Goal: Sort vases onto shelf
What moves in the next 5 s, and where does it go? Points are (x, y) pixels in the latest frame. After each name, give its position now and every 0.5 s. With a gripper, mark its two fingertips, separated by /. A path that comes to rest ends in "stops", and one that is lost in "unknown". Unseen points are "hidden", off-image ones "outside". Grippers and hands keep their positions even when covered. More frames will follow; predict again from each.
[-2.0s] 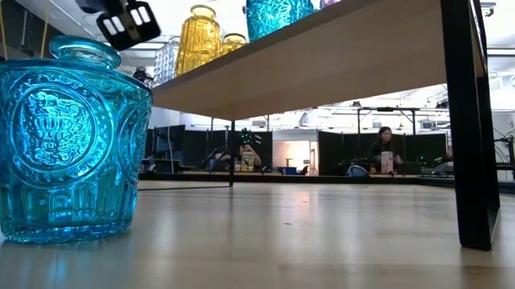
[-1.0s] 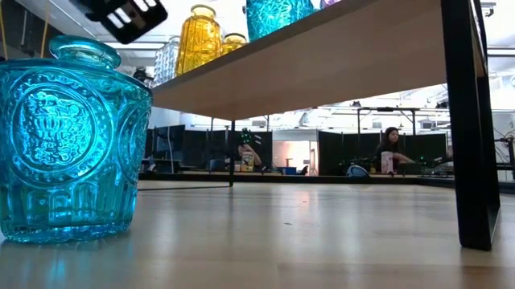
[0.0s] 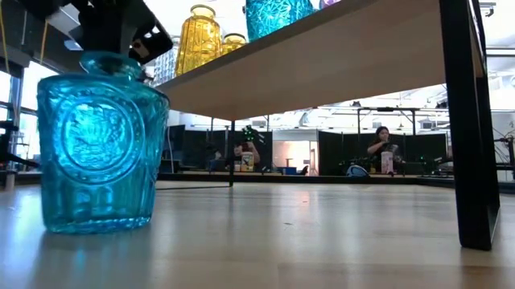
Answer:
blue glass vase with round medallion: (102, 146) (48, 147) (33, 146) (75, 112) (144, 56) (214, 0) (219, 5) (226, 10) (240, 7) (237, 8) (235, 9)
left gripper: (100, 71)/(116, 74) (53, 77)/(68, 80) (21, 73)/(47, 78) outside outside outside outside outside outside outside outside

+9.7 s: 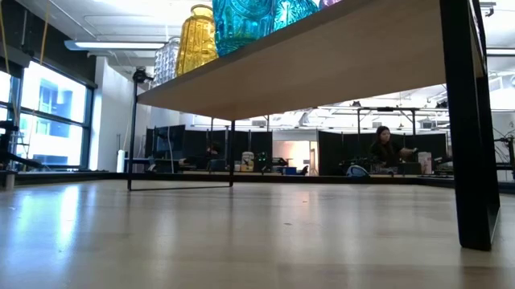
left gripper: outside outside outside outside (94, 3)/(90, 5) outside outside outside outside (111, 38)/(108, 42) (112, 41)/(109, 45)

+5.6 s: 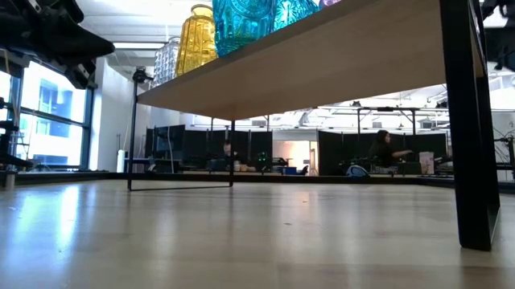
left gripper: (114, 47)/(111, 51) (116, 48)/(113, 52) (115, 48)/(111, 52) (112, 45)/(109, 49) (111, 45)/(108, 49) (110, 49)/(107, 53) (109, 53)/(106, 57) (109, 55)/(106, 59) (109, 55)/(106, 59) (105, 52)/(100, 64) (101, 50)/(96, 67)
right gripper: outside outside outside outside outside (439, 28)/(443, 34) (431, 22)/(435, 28) (418, 26)/(422, 32) (412, 47)/(416, 53) (410, 63)/(414, 68) (410, 68)/(414, 73)

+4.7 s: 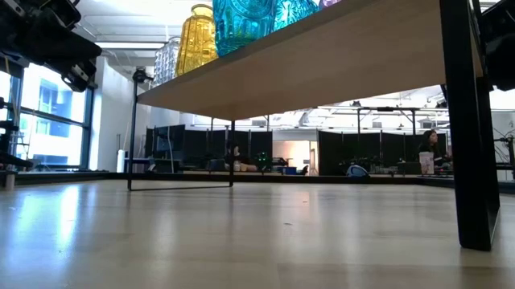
left gripper: (101, 50)/(96, 67) (103, 53)/(97, 70) (109, 70)/(102, 83) (111, 70)/(102, 84) (112, 71)/(102, 85) (112, 71)/(102, 85) (112, 71)/(102, 85) (115, 72)/(106, 83) (119, 75)/(113, 81) (122, 77)/(119, 81) (122, 77)/(119, 81)
right gripper: (410, 68)/(414, 73) (410, 68)/(414, 72) (409, 64)/(413, 69) (406, 61)/(410, 65) stops

